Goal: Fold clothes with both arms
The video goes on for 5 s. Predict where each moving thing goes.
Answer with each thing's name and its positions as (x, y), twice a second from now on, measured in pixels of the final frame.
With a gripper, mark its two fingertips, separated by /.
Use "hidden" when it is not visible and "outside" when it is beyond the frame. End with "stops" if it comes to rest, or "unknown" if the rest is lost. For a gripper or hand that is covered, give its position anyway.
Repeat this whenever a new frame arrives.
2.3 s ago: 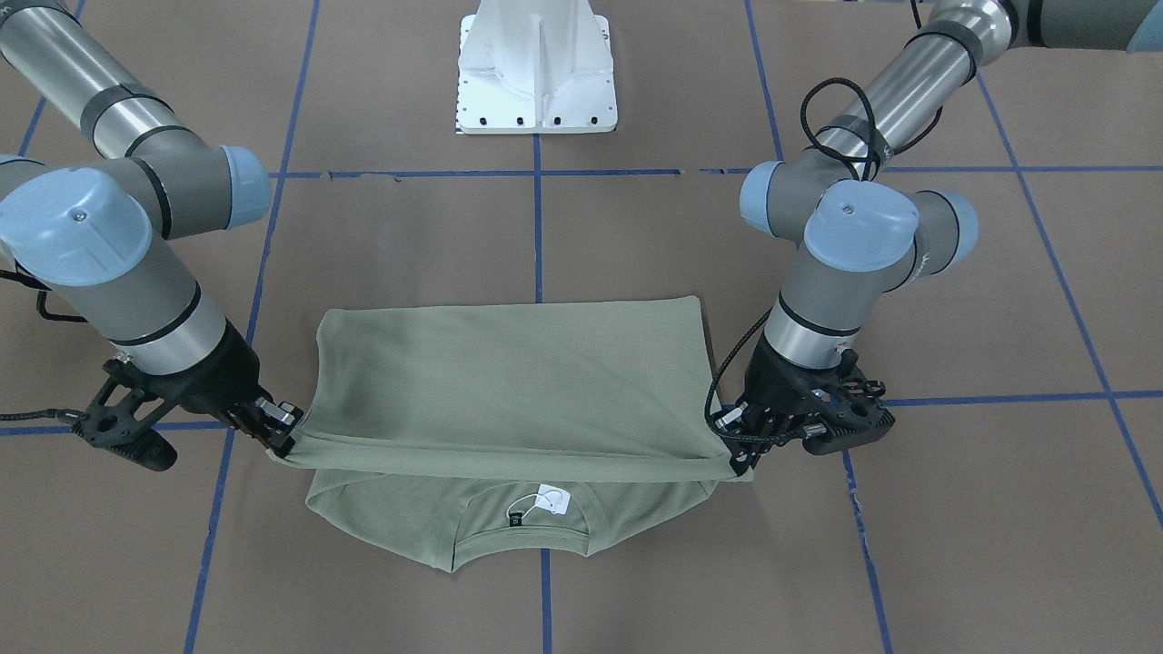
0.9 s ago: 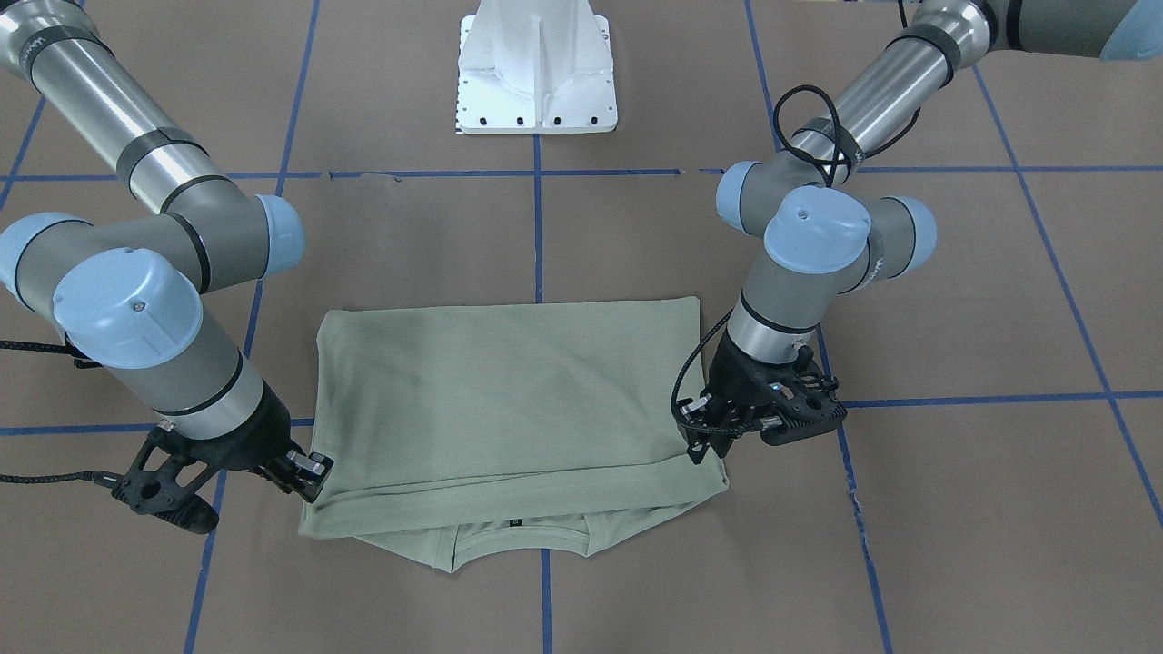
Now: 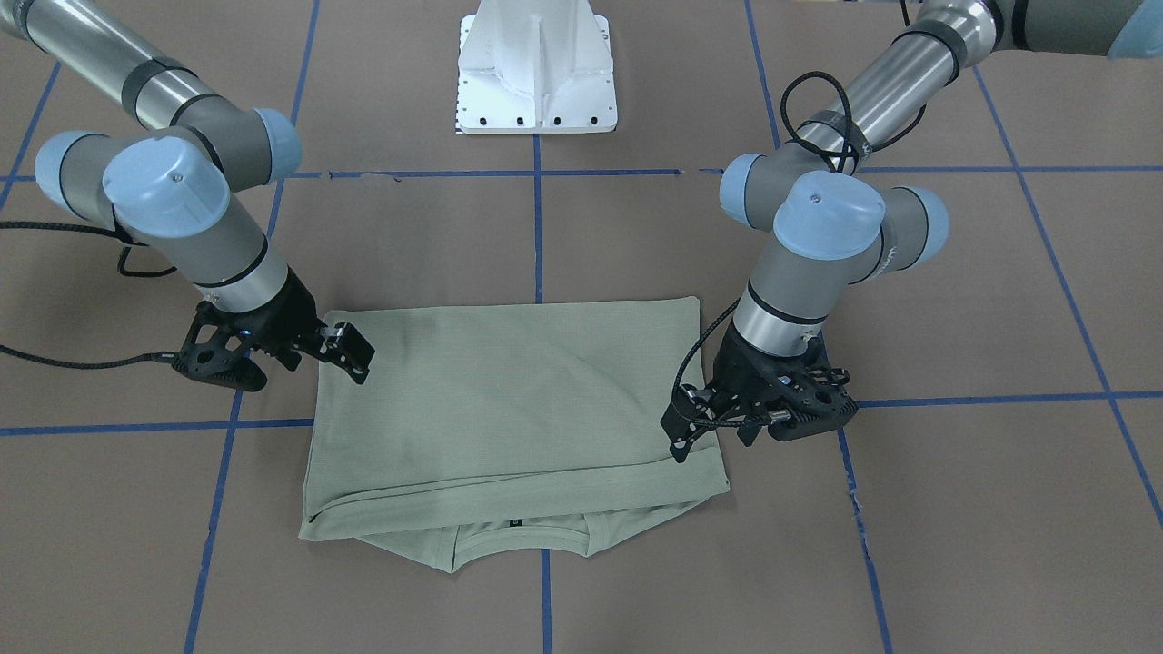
sage green T-shirt: (514, 423) (514, 423) (514, 423) (514, 423) (477, 380) (433, 329) (422, 310) (415, 296) stops
robot's left gripper: (740, 441)/(678, 455) (735, 436)/(672, 448) (732, 434)/(669, 446) (731, 434)/(668, 445) (727, 430)/(663, 440) (725, 426)/(661, 434) (726, 420)/(662, 428) (698, 370)/(636, 371) (655, 302)/(601, 310) (636, 269)/(585, 283) (635, 279)/(589, 293)
robot's right gripper: (362, 386)/(300, 373) (374, 337)/(315, 326) (373, 341)/(315, 329) (358, 337)/(340, 334) (330, 293)/(326, 293) (339, 191)/(336, 190) (361, 131)/(354, 131) (386, 124)/(338, 123) (389, 164)/(334, 162) (397, 178)/(342, 176) (398, 179)/(342, 177)

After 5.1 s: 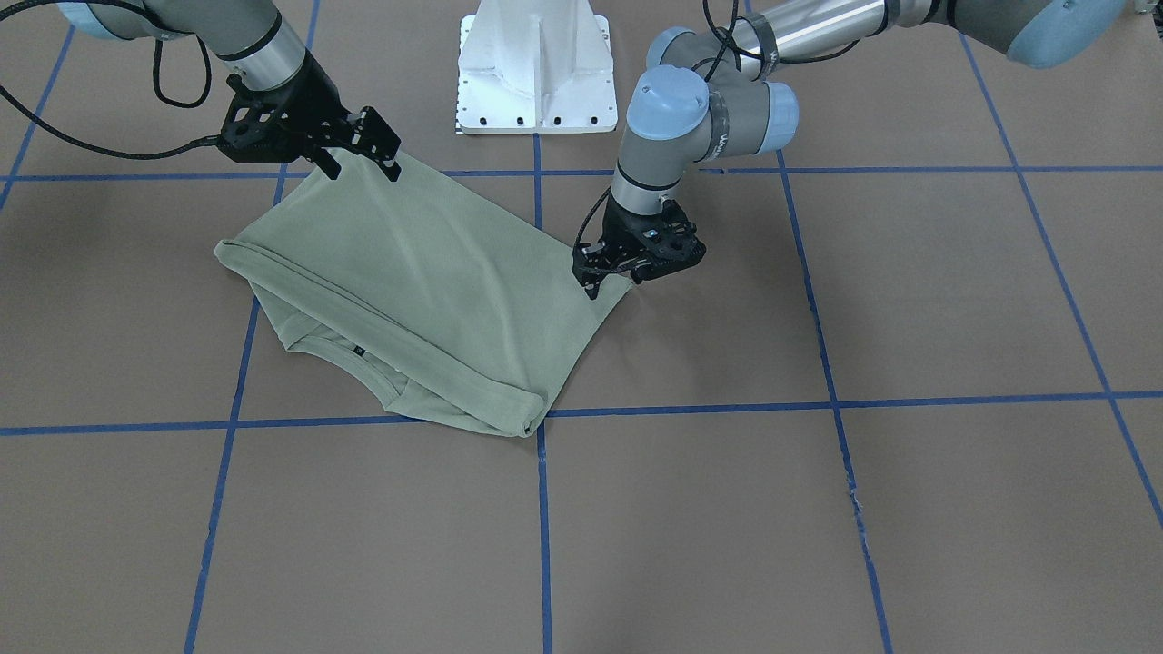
sage green T-shirt: (413, 291) (437, 301) (462, 311) (487, 341) (507, 375) (513, 400) (518, 403) stops
robot's left gripper: (634, 281)/(591, 294) (611, 288)/(607, 289) (644, 325)/(641, 326) (672, 408)/(669, 409) (660, 496)/(657, 497) (621, 546)/(616, 547) (651, 549)/(596, 558) (657, 509)/(583, 509) (719, 403)/(647, 392) (732, 373)/(658, 359) (731, 362)/(658, 347)
robot's right gripper: (397, 179)/(342, 178) (394, 182)/(339, 180) (391, 184)/(336, 182) (396, 184)/(341, 183) (396, 186)/(341, 185) (395, 189)/(340, 188) (395, 194)/(339, 192) (405, 216)/(349, 211) (452, 238)/(391, 230) (455, 244)/(394, 245) (451, 246)/(390, 249)

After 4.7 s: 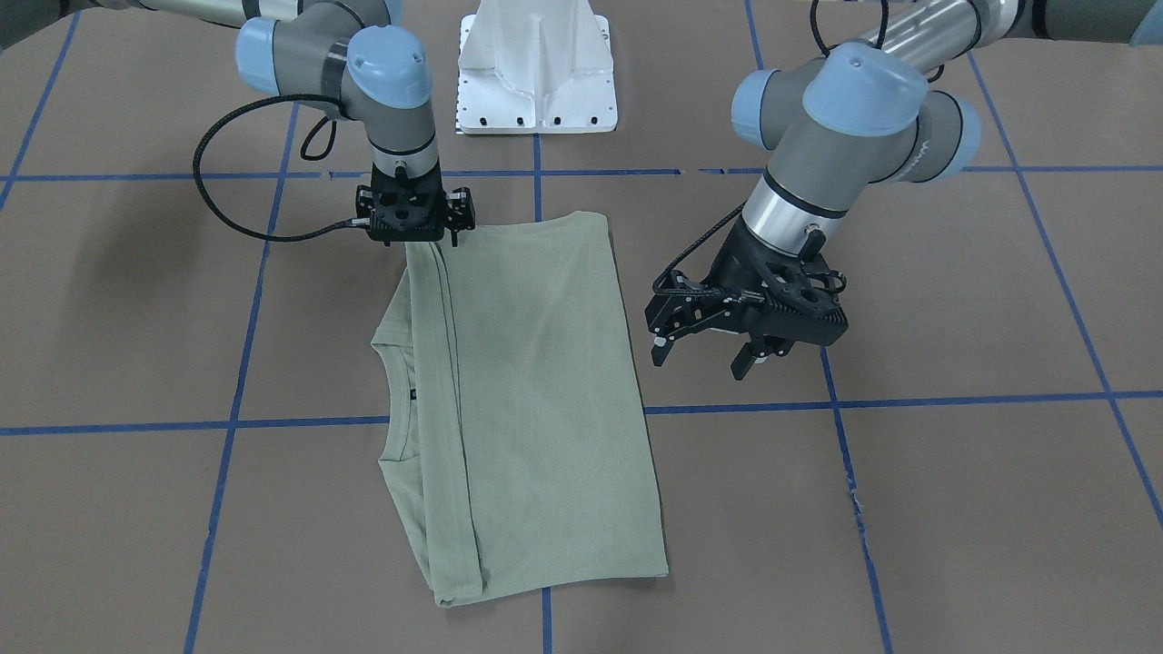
robot's left gripper: (733, 369)/(660, 355) (728, 358)/(656, 342) (727, 356)/(655, 341) (724, 354)/(651, 339) (714, 344)/(641, 327) (721, 345)/(649, 329) (724, 345)/(652, 329) (719, 340)/(646, 322) stops
robot's right gripper: (453, 244)/(393, 247) (445, 249)/(385, 253) (429, 258)/(367, 260) (383, 263)/(319, 264) (383, 261)/(317, 264) (447, 282)/(381, 289) (459, 319)/(401, 328) (454, 326)/(421, 332) (443, 325)/(437, 327) (437, 322)/(435, 322) (403, 320)/(402, 320)

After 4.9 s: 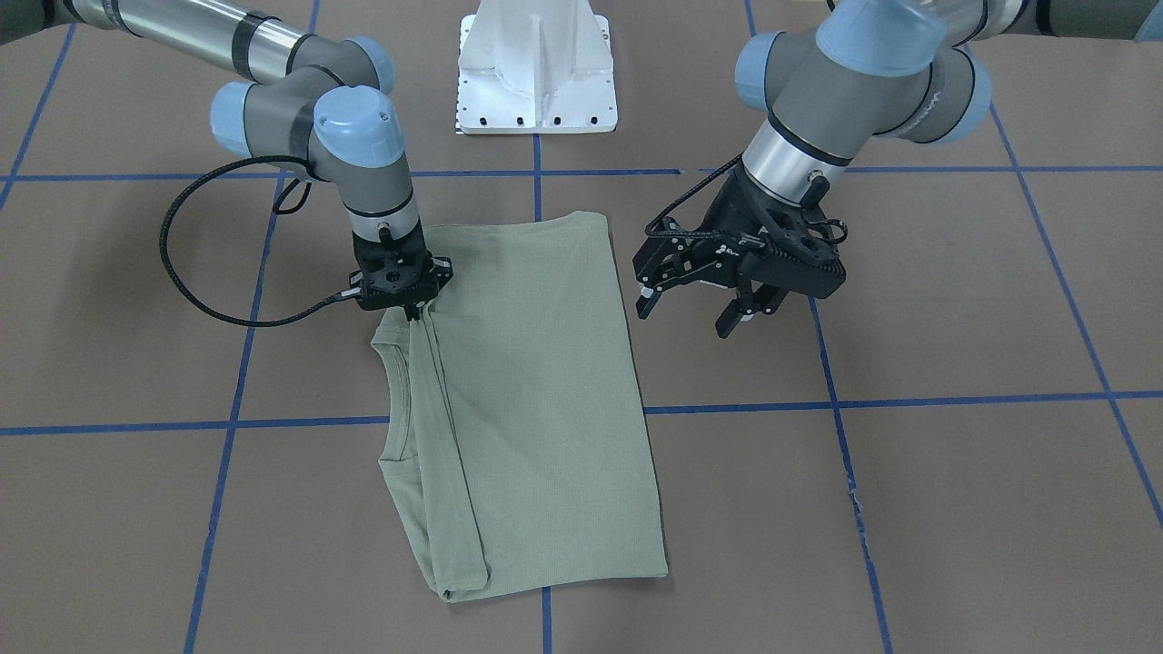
robot's left gripper: (716, 332)/(643, 314) (714, 331)/(641, 313) (715, 331)/(642, 313) (720, 323)/(645, 300) (716, 312)/(640, 286) (714, 311)/(639, 285) (713, 311)/(637, 285) (714, 313)/(639, 286) (716, 315)/(641, 289) stops
robot's right gripper: (416, 319)/(414, 319) (379, 328)/(376, 329) (417, 324)/(368, 333) (432, 317)/(366, 328) (416, 333)/(351, 342) (393, 354)/(326, 363) (382, 362)/(314, 371) (355, 364)/(287, 374) (353, 380)/(282, 391) (406, 407)/(335, 419) (410, 405)/(341, 417)

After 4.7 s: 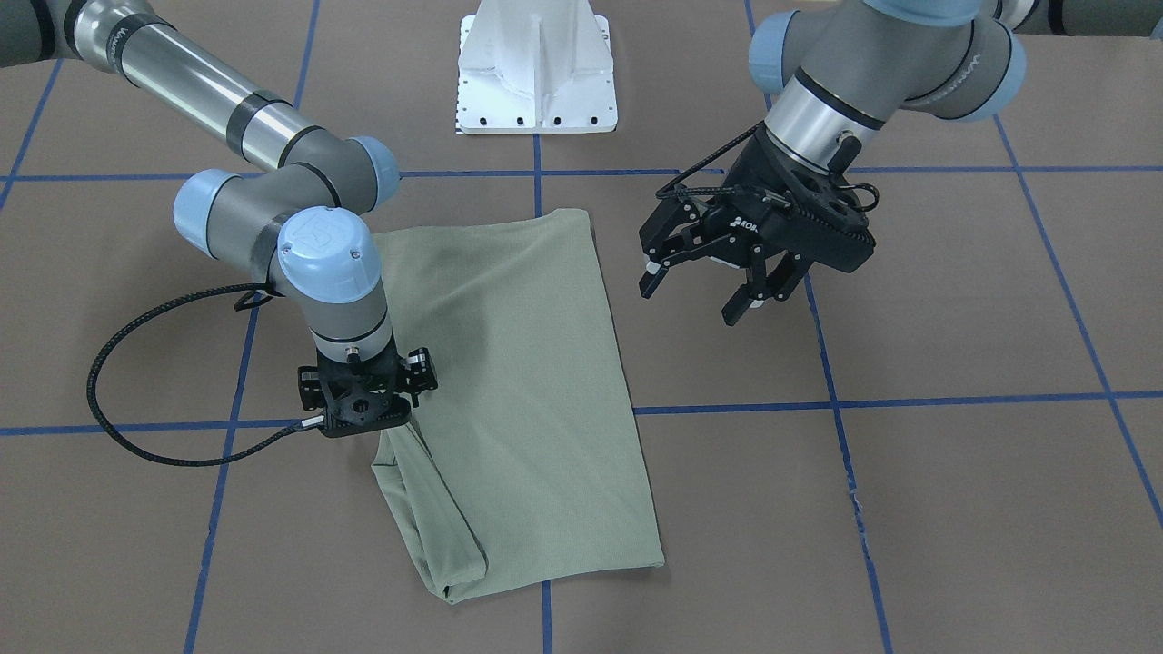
robot's right gripper: (413, 405)/(343, 417) (405, 408)/(336, 419) (379, 425)/(308, 435) (361, 442)/(288, 450) (403, 479)/(325, 488) (455, 530)/(377, 538) (491, 546)/(418, 556) (482, 543)/(435, 549) (458, 554)/(438, 557) (409, 578)/(395, 582) (353, 597)/(311, 609)

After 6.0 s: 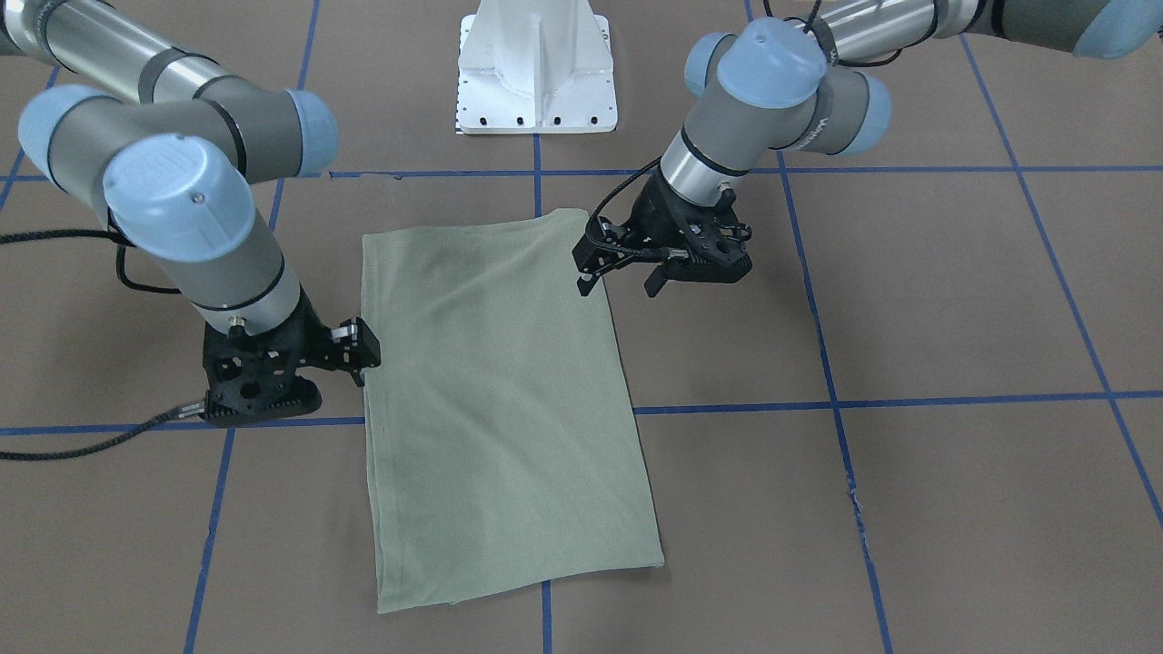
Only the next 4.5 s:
robot's left gripper: (646, 293)/(584, 290) (609, 257)/(559, 268) (599, 239)/(554, 252) (595, 224)/(552, 238) (595, 224)/(553, 238) (594, 224)/(553, 237) (592, 226)/(555, 239) (575, 231)/(565, 234) (573, 218)/(570, 219) (600, 206)/(596, 207)
robot's right gripper: (359, 387)/(276, 400) (344, 296)/(265, 299) (334, 264)/(258, 265) (334, 263)/(259, 264) (336, 264)/(261, 265) (337, 264)/(261, 265) (337, 264)/(262, 265) (336, 264)/(261, 265) (348, 258)/(274, 257) (413, 239)/(348, 229)

